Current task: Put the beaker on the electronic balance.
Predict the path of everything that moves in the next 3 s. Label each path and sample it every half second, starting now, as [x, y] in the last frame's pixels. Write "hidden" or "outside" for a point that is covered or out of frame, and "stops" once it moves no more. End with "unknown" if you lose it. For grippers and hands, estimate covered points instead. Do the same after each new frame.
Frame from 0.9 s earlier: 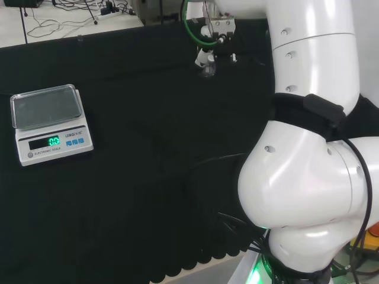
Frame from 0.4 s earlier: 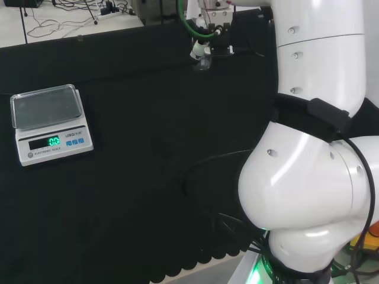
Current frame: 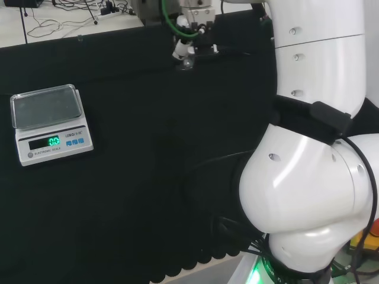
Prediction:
clear glass beaker: [185, 57] [140, 60] [94, 67] [73, 77] [56, 86] [49, 99] [49, 101]
robot's hand: [177, 54] [132, 57] [85, 66] [61, 81] [47, 87] [39, 102] [33, 95]

